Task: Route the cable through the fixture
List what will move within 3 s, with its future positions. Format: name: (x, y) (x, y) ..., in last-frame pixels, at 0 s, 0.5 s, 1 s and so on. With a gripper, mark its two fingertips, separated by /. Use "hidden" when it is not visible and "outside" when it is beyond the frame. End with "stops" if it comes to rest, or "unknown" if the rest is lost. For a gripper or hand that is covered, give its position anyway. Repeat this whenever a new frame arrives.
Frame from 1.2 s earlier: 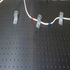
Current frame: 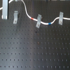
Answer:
white cable with colored bands: (31, 18) (33, 19) (34, 20) (35, 20) (36, 20) stops
robot gripper: (17, 1)/(17, 0) (12, 7)/(12, 6) (9, 11)/(9, 9) (9, 11)/(10, 10) (11, 12)/(13, 11) (12, 13)/(13, 11) (12, 13)/(13, 12)

